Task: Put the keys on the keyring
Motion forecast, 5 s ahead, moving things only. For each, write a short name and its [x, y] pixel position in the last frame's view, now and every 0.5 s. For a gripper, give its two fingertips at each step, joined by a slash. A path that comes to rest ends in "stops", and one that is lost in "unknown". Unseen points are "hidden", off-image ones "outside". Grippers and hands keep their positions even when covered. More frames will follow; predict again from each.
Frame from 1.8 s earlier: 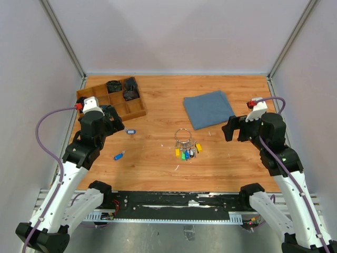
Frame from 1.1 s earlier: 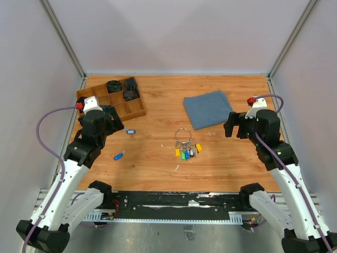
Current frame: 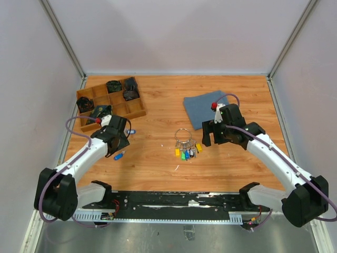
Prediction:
key with solid blue tag: [119, 156] [119, 156] [119, 156] [121, 155] [141, 149] [155, 152] [162, 157] stops
key with blue and white label tag: [130, 131] [130, 131] [130, 131] [130, 131] hidden hidden [130, 131] [130, 131] [130, 131] [129, 131] [139, 132]
robot's left gripper: [116, 149]/[124, 144] [118, 151]/[123, 148] [120, 153]/[124, 151] [123, 151]/[123, 151] [138, 145]/[138, 145] [166, 149]/[166, 149] [147, 141]/[153, 141] [125, 134]/[131, 132] [122, 131]/[128, 129] [124, 130]/[125, 130] [126, 128]/[126, 128]
robot's right gripper: [203, 142]/[218, 138] [202, 143]/[217, 138] [201, 143]/[217, 139] [201, 143]/[217, 139] [201, 143]/[217, 138] [199, 145]/[214, 140] stops

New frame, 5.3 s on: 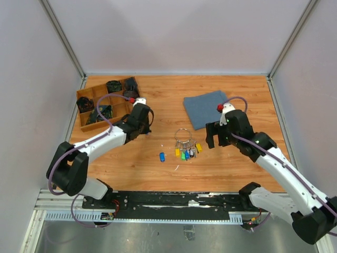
key with blue and white label tag: [147, 132] [195, 153] [205, 168] stops
robot's left gripper: [147, 127]/[147, 127] [209, 150]/[209, 150] [205, 153]/[209, 156] [172, 134]/[177, 135] [156, 134]/[162, 135] [154, 135]/[160, 136] [154, 136]/[159, 137] stops
robot's right gripper: [207, 140]/[226, 134] [228, 130]/[250, 131] [224, 134]/[246, 134] [205, 143]/[219, 139] [191, 145]/[195, 143] [185, 145]/[187, 144] [184, 148]/[189, 147] [181, 148]/[194, 145] [181, 148]/[194, 141] [185, 145]/[191, 143] [189, 147]/[194, 146]

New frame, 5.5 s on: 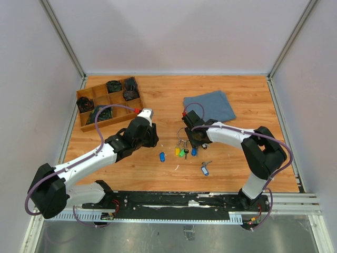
robot's right gripper: [195, 145]/[200, 143] [192, 139]/[196, 137] [190, 146]/[194, 143] [190, 146]/[194, 144] [191, 144]/[196, 142] [187, 144]/[191, 142] [189, 140]/[193, 138] [191, 140]/[194, 138] [191, 141]/[194, 139] stops

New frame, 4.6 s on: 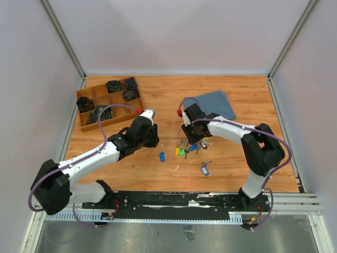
robot's left gripper: [153, 139]/[159, 139] [153, 139]/[159, 139] [153, 139]/[159, 140] [153, 139]/[159, 140] [153, 139]/[159, 140] [153, 139]/[158, 139] [155, 129]/[163, 132] [165, 123]/[178, 134] [178, 124]/[190, 139] [183, 123]/[193, 137] [190, 124]/[196, 134]
robot's right gripper: [190, 143]/[193, 141] [190, 143]/[193, 141] [191, 143]/[195, 141] [191, 144]/[194, 142] [191, 145]/[194, 144] [193, 144]/[193, 144] [193, 141]/[193, 141] [194, 135]/[194, 134] [195, 135]/[195, 135] [196, 136]/[196, 136] [196, 138]/[197, 137]

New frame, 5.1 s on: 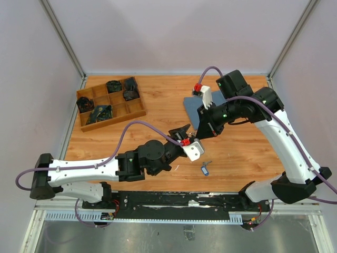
large metal keyring with coloured tagged keys: [192, 138] hidden [190, 142] [185, 143] stops
robot's left gripper: [190, 125]/[196, 133] [194, 134]/[195, 135] [192, 135]/[193, 136] [188, 130]/[189, 131] [189, 131]/[189, 132] [188, 130]/[189, 131] [188, 130]/[189, 131] [186, 128]/[190, 131] [187, 127]/[191, 131] [188, 129]/[191, 131] [190, 130]/[191, 132]
robot's right gripper: [196, 138]/[197, 138] [198, 139]/[198, 138] [202, 133]/[209, 126] [195, 128]/[201, 124] [191, 127]/[195, 124] [192, 130]/[194, 128] [192, 129]/[192, 129] stops

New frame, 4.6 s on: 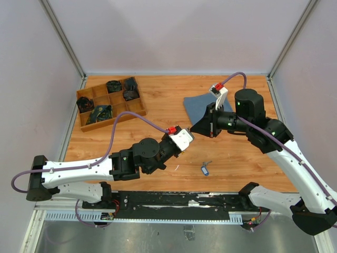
large metal keyring with coloured tagged keys: [184, 141] [185, 143] [185, 143] [184, 143] [183, 143] [181, 143] [173, 140] [167, 138] stops
robot's left gripper: [189, 129]/[191, 132] [190, 130]/[191, 132] [190, 130]/[191, 132] [190, 131]/[191, 132] [189, 131]/[189, 131] [186, 132]/[186, 132] [179, 133]/[179, 133] [163, 124]/[163, 124] stops
robot's right gripper: [191, 129]/[191, 129] [191, 129]/[191, 129] [191, 129]/[191, 129] [191, 129]/[192, 129] [191, 129]/[193, 128] [201, 127]/[211, 123] [205, 144]/[215, 141] [201, 166]/[208, 163] [202, 166]/[207, 164] [201, 165]/[205, 163] [203, 164]/[204, 164]

